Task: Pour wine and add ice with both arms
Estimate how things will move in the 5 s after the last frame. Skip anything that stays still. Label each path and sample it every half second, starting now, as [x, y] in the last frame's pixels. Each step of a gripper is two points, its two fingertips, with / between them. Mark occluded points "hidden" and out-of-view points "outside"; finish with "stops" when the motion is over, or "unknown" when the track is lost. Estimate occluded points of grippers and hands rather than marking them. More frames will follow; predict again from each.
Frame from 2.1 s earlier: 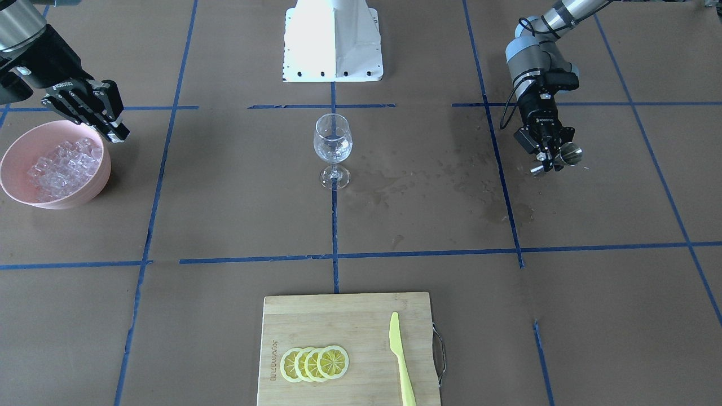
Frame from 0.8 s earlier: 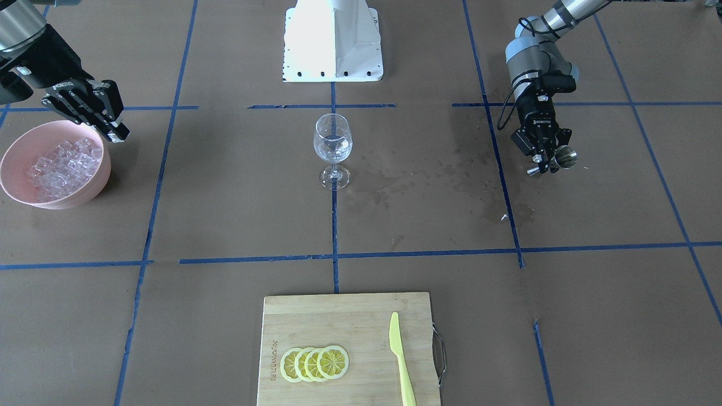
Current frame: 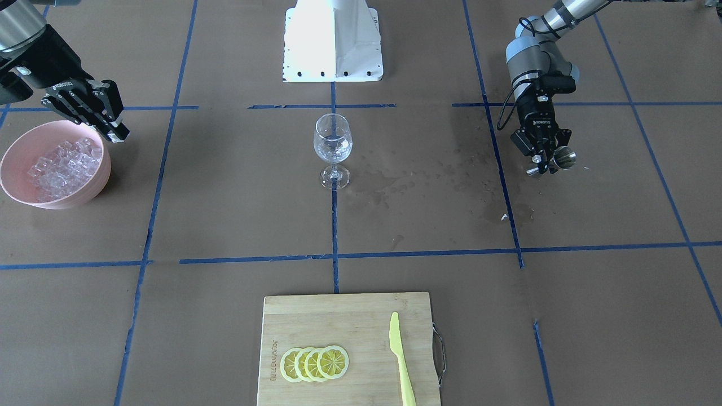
clear ice cube: [116, 135] [117, 135] [128, 132] [141, 128] [150, 126] [159, 124] [163, 123] [166, 123] [172, 123] [185, 121] [198, 119]
robot's left gripper: [554, 173]/[545, 173] [554, 173]/[545, 173] [553, 173]/[545, 173] [553, 173]/[545, 173] [553, 173]/[545, 173] [554, 173]/[545, 173] [555, 172]/[543, 173] [555, 173]/[543, 173] [557, 172]/[540, 173] [561, 171]/[533, 171] [558, 169]/[520, 169]
robot's right gripper: [127, 137]/[117, 138] [127, 137]/[117, 138] [137, 135]/[127, 136] [154, 129]/[144, 131] [168, 126]/[158, 128] [172, 125]/[162, 128] [174, 125]/[165, 127] [175, 125]/[166, 127] [181, 124]/[171, 126] [192, 122]/[183, 125] [210, 121]/[200, 124]

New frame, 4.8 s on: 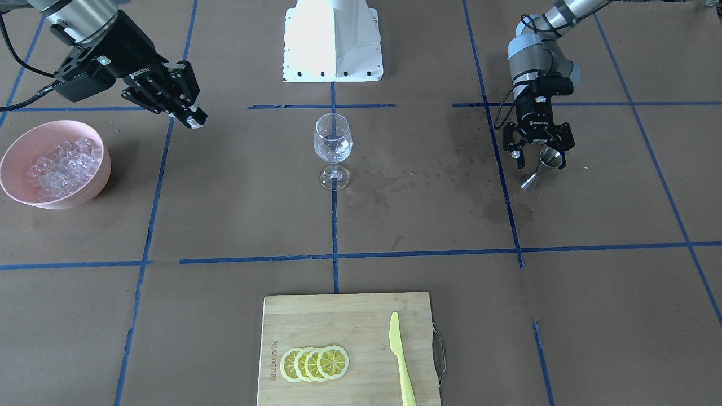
clear ice cube: [194, 121] [206, 117] [233, 113] [269, 109] [310, 110] [324, 114] [329, 114] [330, 124] [332, 135] [333, 147] [333, 148]
robot's left gripper: [561, 169]/[524, 169] [562, 165]/[523, 163] [557, 156]/[520, 150] [543, 128]/[508, 116] [548, 107]/[512, 93] [553, 89]/[517, 72] [557, 89]/[519, 72] [562, 90]/[523, 74] [570, 91]/[531, 75] [644, 109]/[595, 95] outside/[681, 144]
robot's right gripper: [204, 122]/[195, 125] [217, 119]/[207, 122] [229, 113]/[219, 117] [263, 103]/[253, 107] [321, 109]/[311, 113] [345, 121]/[334, 124] [340, 113]/[330, 116] [339, 109]/[323, 114] [342, 106]/[301, 117] [284, 145]/[241, 153] [173, 188]/[120, 195]

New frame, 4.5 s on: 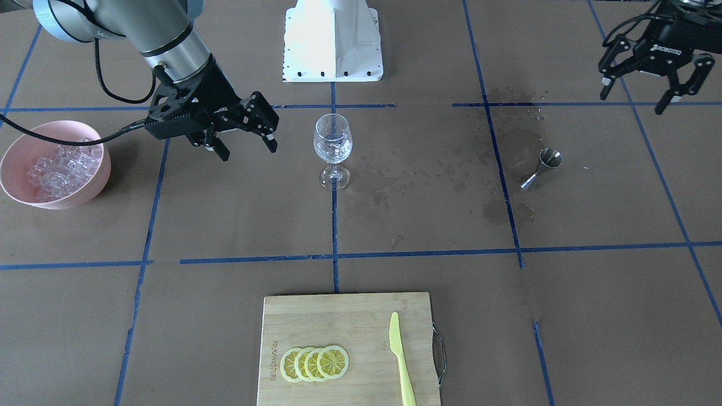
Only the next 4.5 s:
robot's left gripper: [655, 112]/[603, 99] outside/[689, 147] outside outside outside outside outside stops
robot's right gripper: [277, 149]/[233, 157] [159, 191]/[105, 199] outside outside outside outside outside outside stops

